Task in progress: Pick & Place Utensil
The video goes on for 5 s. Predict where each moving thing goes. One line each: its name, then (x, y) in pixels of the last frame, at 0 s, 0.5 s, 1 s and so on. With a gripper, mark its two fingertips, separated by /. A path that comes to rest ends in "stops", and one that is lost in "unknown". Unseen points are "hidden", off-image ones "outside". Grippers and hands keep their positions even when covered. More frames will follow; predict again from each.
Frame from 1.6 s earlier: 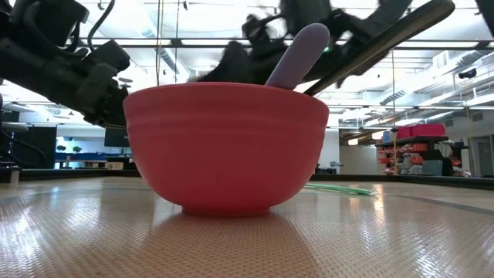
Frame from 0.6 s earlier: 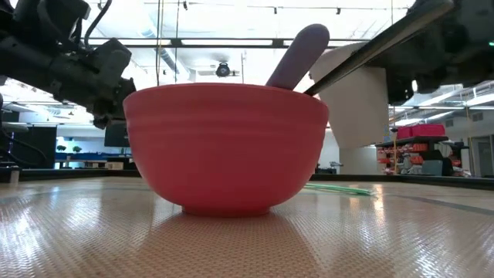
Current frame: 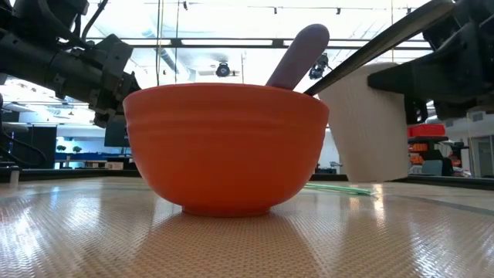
white paper cup: (367, 122) (365, 131) (365, 139) (380, 143) stops
green straw: (324, 187) (324, 187) (324, 187) (324, 187) (324, 187) (324, 187) (324, 187) (324, 187) (324, 187) (322, 181) (326, 137)
robot's right gripper: (367, 81)/(349, 102) (358, 102)/(344, 115) (368, 99)/(346, 115) (414, 127)/(373, 139) (461, 162)/(415, 150) (367, 81)/(369, 85) (290, 151)/(310, 154) (296, 177)/(312, 177) (298, 188)/(308, 187) (300, 187)/(303, 187) (276, 122)/(279, 123)

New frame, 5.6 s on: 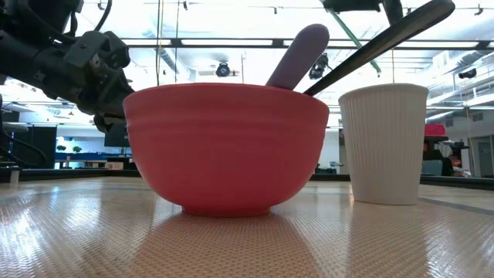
green straw: (346, 29) (376, 41) (382, 59) (360, 78) (344, 91) (341, 97) stops
robot's left gripper: (159, 115)/(159, 114) (161, 112)/(161, 112) (162, 110)/(162, 110) (162, 110)/(162, 110) (162, 110)/(162, 110) (162, 111)/(162, 110) (160, 115)/(160, 115) (167, 60)/(167, 60) (142, 18)/(142, 17) (129, 28)/(128, 27) (124, 48)/(124, 48)
robot's right gripper: (323, 4)/(325, 7) outside (359, 3)/(356, 7) (353, 35)/(348, 39) (352, 30)/(343, 42) outside outside (324, 2)/(324, 3) outside (388, 22)/(388, 22) (386, 52)/(386, 53)

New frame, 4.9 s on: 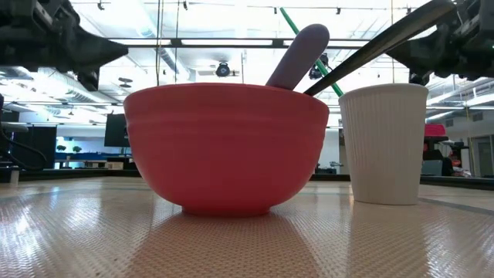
robot's left gripper: (125, 48)/(125, 48) (122, 55)/(122, 55) (109, 43)/(109, 43) (123, 51)/(123, 51) (129, 70)/(129, 70) (130, 67)/(130, 67) (125, 42)/(125, 42) (128, 70)/(128, 70) stops
robot's right gripper: (386, 49)/(386, 49) (395, 52)/(395, 52) (395, 58)/(392, 61) stops

